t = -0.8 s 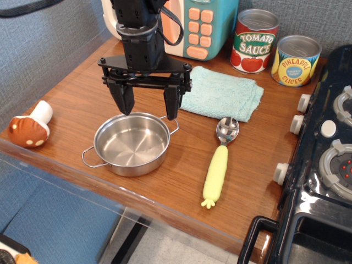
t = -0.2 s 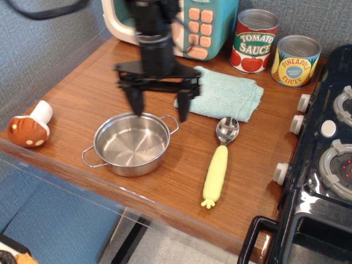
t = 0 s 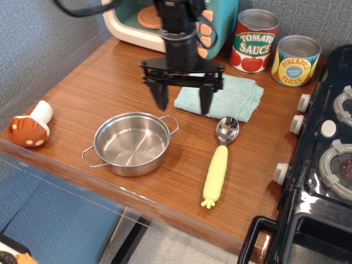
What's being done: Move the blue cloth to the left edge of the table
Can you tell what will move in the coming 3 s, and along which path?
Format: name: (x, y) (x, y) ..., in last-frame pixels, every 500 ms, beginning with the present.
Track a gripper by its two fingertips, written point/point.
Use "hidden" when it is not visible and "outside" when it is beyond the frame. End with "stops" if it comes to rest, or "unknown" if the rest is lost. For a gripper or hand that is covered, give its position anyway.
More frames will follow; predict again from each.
light blue folded cloth: (219, 94) (219, 94) (219, 94) (204, 94) (159, 87) (126, 80) (114, 76)
black robot gripper: (163, 110)/(205, 114) (192, 99)/(229, 105) (210, 93)/(243, 100) (194, 92)/(226, 100) (148, 85)/(178, 91) (116, 77)/(145, 82) (103, 56)/(133, 61)

